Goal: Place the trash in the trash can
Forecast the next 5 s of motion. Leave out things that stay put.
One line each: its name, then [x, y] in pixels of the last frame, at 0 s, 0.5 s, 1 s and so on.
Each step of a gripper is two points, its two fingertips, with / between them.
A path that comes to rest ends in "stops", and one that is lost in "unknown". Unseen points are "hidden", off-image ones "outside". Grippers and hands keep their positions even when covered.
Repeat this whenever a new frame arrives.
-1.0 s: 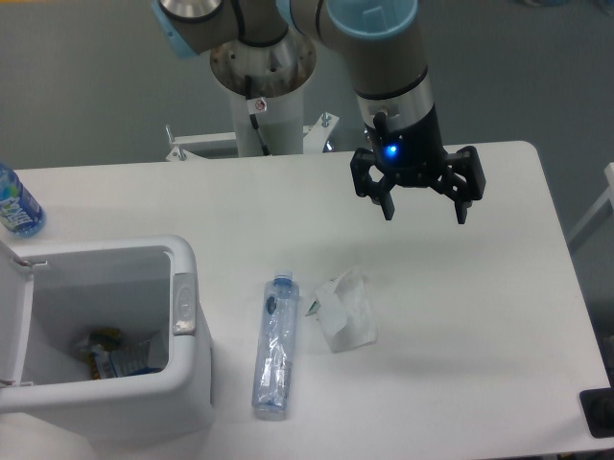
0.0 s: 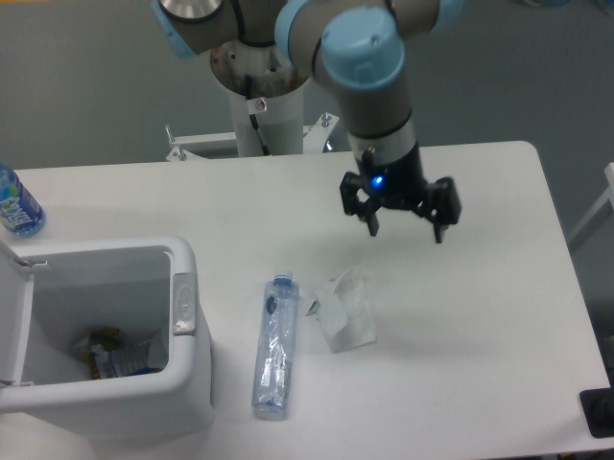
crumpled white plastic wrapper: [344, 312] [344, 312] [344, 312] [344, 312] [356, 316] [382, 326] [413, 337] [309, 318] [179, 305] [120, 339] [117, 356]
gripper: [437, 236]/[376, 229] [383, 283]/[333, 267] [370, 277]/[324, 259] [360, 280]/[319, 256] [341, 272]/[338, 270] [352, 287]/[352, 287] [373, 313]/[373, 313] [311, 287]/[311, 287] [112, 284]/[112, 284] [119, 276]/[39, 250] [260, 285]/[177, 276]

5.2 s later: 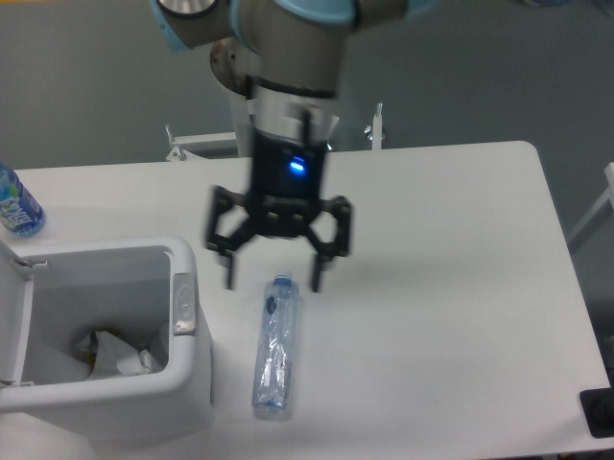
clear empty plastic bottle: [275, 347] [275, 347] [275, 347] [275, 347] [275, 347] [279, 347] [285, 350] [280, 349] [270, 346] [230, 342] [114, 345]
gripper: [318, 285]/[241, 283] [356, 328]/[295, 333] [323, 363]/[268, 367] [291, 372]/[238, 373] [306, 385]/[253, 388] [300, 387]/[261, 389] [298, 386]/[263, 387] [354, 391]/[314, 394] [391, 404]/[336, 410] [263, 375]/[195, 373] [128, 377]/[61, 365]

